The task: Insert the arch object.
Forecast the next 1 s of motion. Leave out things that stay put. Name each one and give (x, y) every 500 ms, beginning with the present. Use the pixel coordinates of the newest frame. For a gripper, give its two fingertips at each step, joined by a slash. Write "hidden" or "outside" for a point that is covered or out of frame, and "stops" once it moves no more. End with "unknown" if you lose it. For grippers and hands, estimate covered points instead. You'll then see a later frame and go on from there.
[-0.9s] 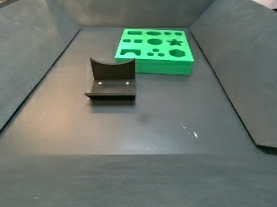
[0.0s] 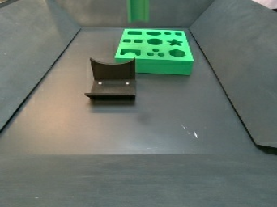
green arch peg: (138, 6) (131, 29) (130, 34)
robot gripper: outside (119, 27)/(143, 26) (119, 32)/(142, 32)

